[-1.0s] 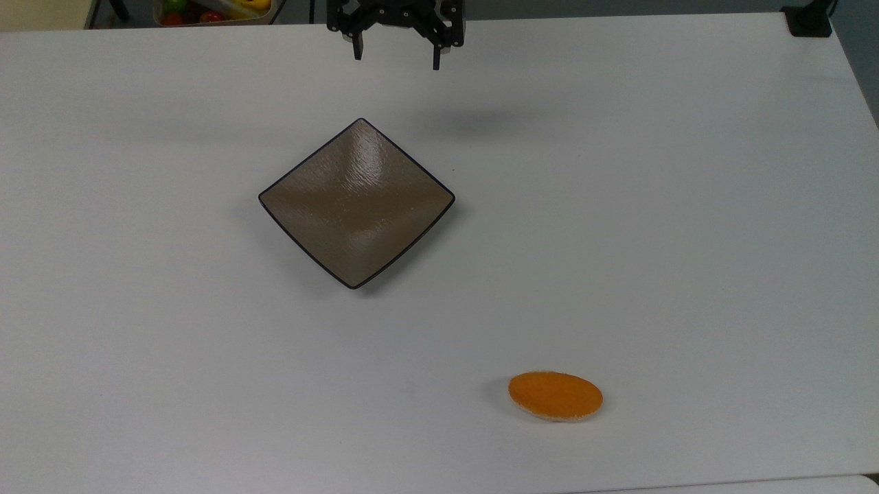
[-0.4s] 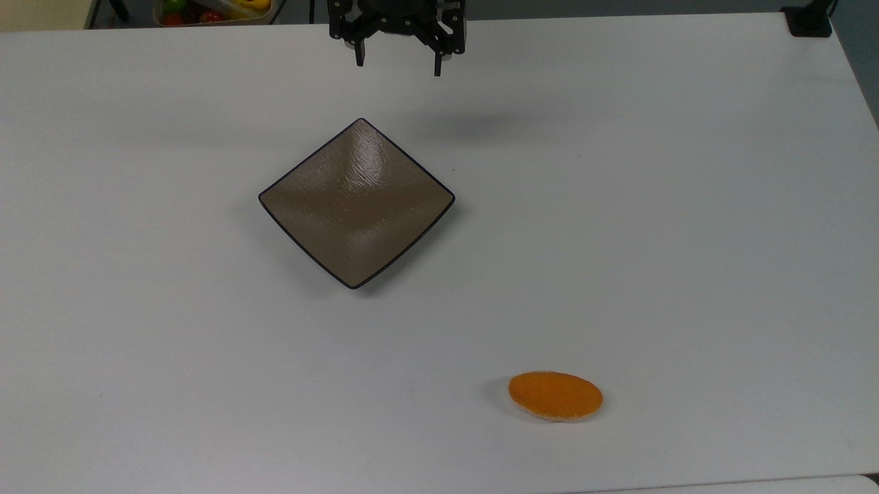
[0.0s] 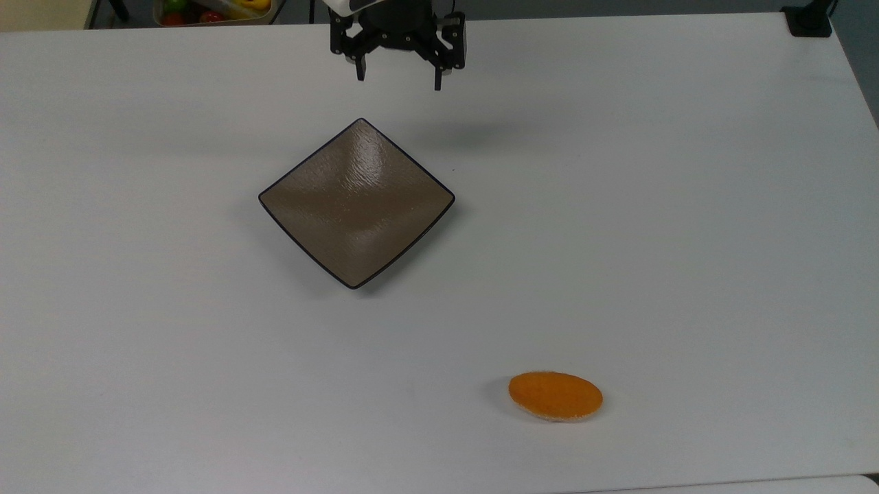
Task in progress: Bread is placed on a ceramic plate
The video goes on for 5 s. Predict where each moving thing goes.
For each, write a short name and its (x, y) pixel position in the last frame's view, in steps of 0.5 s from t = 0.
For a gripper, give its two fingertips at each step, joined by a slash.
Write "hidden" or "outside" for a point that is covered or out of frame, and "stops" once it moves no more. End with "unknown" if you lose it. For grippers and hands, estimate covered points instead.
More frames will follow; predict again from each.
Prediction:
orange oval bread: (555, 397) (555, 397) (555, 397) (555, 397) (555, 397) (555, 397) (555, 397) (555, 396) (556, 395) (544, 387) (492, 333)
gripper: (365, 75)/(435, 84) (392, 137)/(455, 161) (451, 213)/(498, 253) (478, 296)/(516, 336) (489, 346)/(525, 379) (497, 358)/(535, 388) (513, 367)/(552, 394) (523, 370)/(561, 392) (539, 382)/(552, 390) (534, 382)/(546, 388) (478, 325)/(491, 330)

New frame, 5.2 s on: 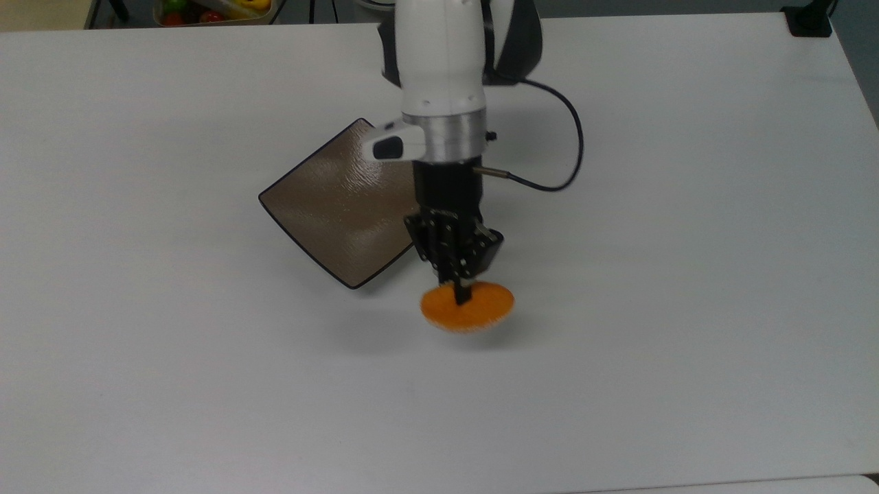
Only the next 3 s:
orange oval bread: (467, 306) (431, 215) (403, 182) (380, 194) (372, 196) stops
gripper: (449, 294)/(462, 300) (412, 193)/(426, 197) (394, 168)/(409, 171) (364, 163)/(415, 178) (348, 153)/(406, 168) (329, 105)/(395, 108) (347, 62)/(417, 60)

